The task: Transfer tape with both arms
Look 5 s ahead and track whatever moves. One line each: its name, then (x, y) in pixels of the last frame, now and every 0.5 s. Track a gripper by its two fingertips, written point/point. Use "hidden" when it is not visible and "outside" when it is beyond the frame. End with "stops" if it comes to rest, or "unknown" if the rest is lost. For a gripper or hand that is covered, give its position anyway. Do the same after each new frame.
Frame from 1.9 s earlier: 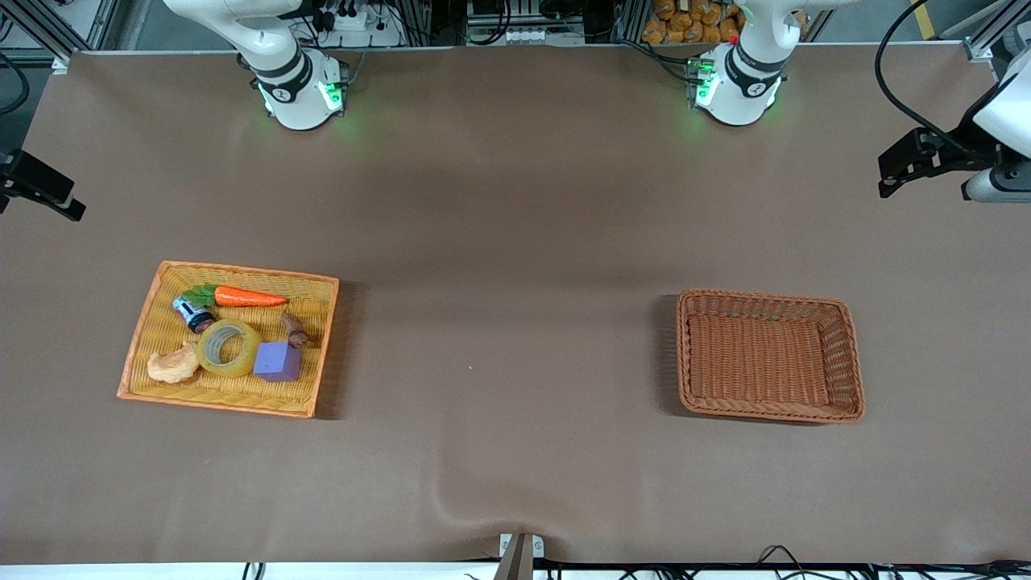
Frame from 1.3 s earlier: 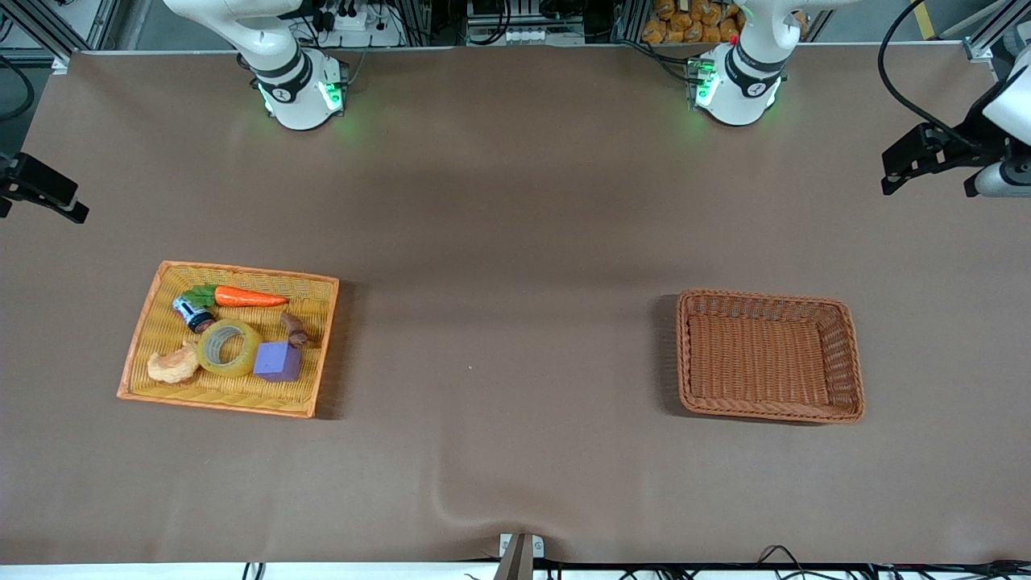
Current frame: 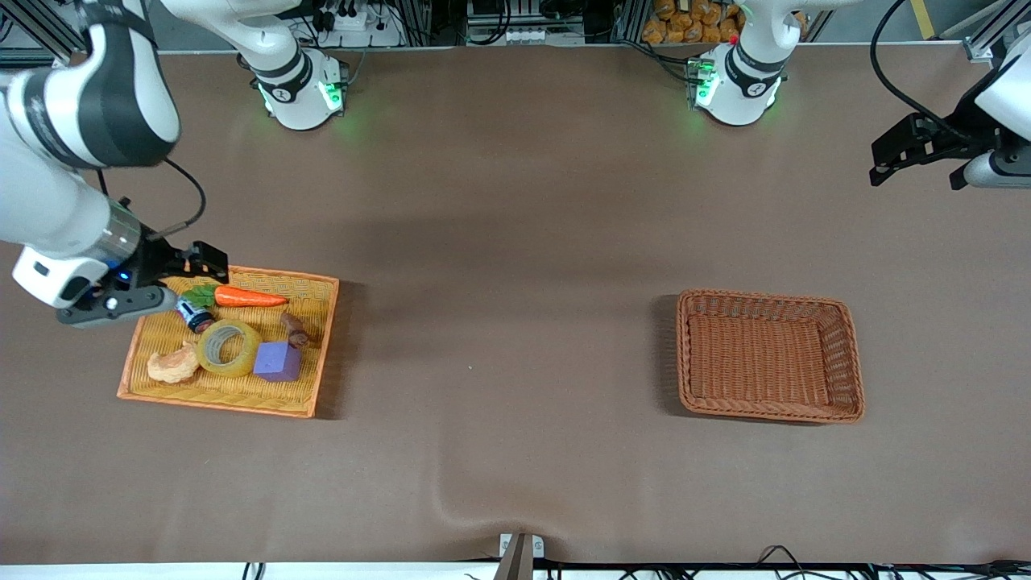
yellow tape roll: (229, 348) (229, 348) (229, 348) (229, 348) (281, 337) (374, 317) (466, 297) (533, 297) (546, 310) stops
robot's left gripper: (875, 181)/(949, 184) (868, 189)/(940, 192) (858, 188)/(930, 192) (855, 189)/(926, 193) (855, 189)/(926, 194) (853, 192)/(924, 196) (853, 194)/(923, 198) (835, 240)/(900, 244) (795, 296)/(853, 300) (712, 319)/(765, 318) (640, 318)/(690, 314)
robot's right gripper: (167, 291)/(223, 279) (203, 331)/(249, 310) (209, 348)/(250, 327) (229, 343)/(261, 326) (230, 335)/(239, 330) (224, 319)/(235, 313) (446, 288)/(457, 286) (567, 282)/(577, 282) (555, 309)/(573, 309) (498, 309)/(549, 312) (340, 278)/(401, 283)

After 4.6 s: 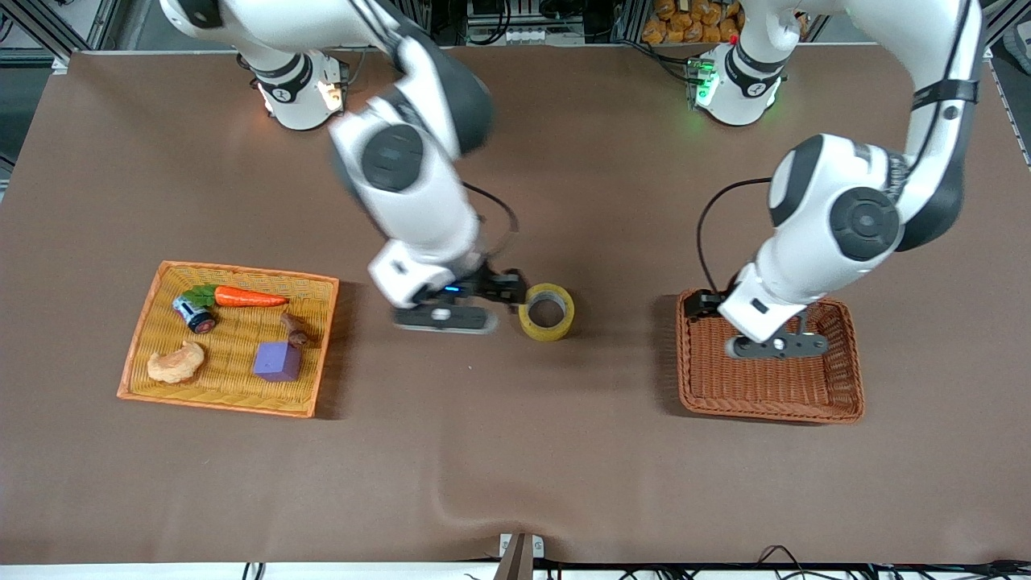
yellow tape roll: (546, 313) (546, 313) (546, 313) (546, 313) (565, 315) (584, 318) (626, 325) (745, 342) (764, 344) (773, 346) (773, 346)
robot's left gripper: (694, 318)/(746, 316) (619, 323)/(667, 318) (546, 331)/(589, 323) (538, 322)/(581, 316) (548, 315)/(576, 309) (564, 314)/(573, 311) (648, 316)/(658, 310) (762, 333)/(769, 325) (775, 330)/(780, 322) (784, 352)/(805, 326) (828, 313)/(872, 288)
robot's right gripper: (455, 306)/(511, 308) (295, 267)/(356, 270) (85, 221)/(149, 222) (39, 194)/(106, 198) (48, 194)/(114, 198) (47, 195)/(113, 199) (53, 200)/(118, 204) (67, 203)/(132, 205) stops

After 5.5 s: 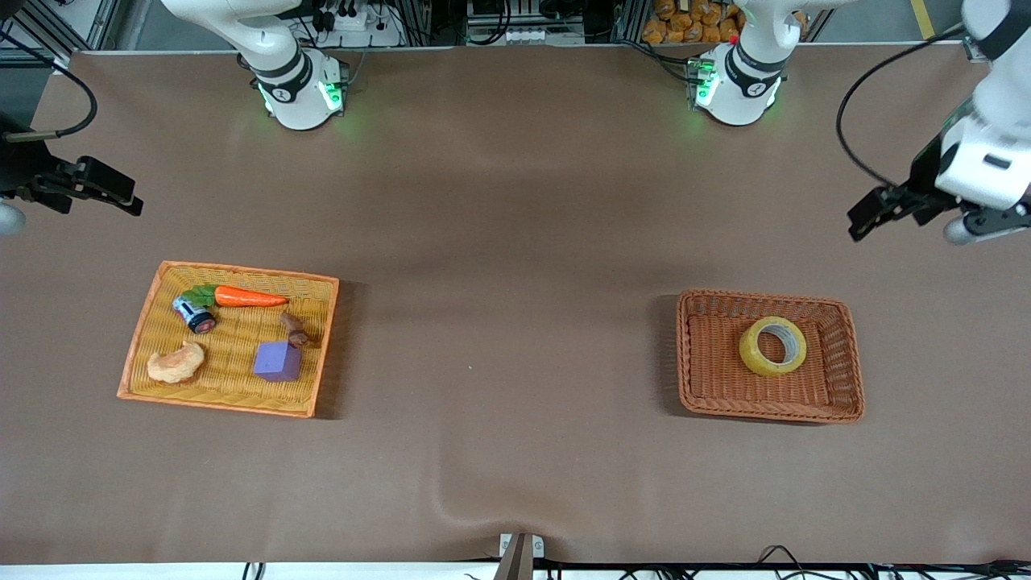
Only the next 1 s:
robot's left gripper: (855, 238)/(913, 223) (879, 208)/(949, 204) (886, 193)/(958, 193)

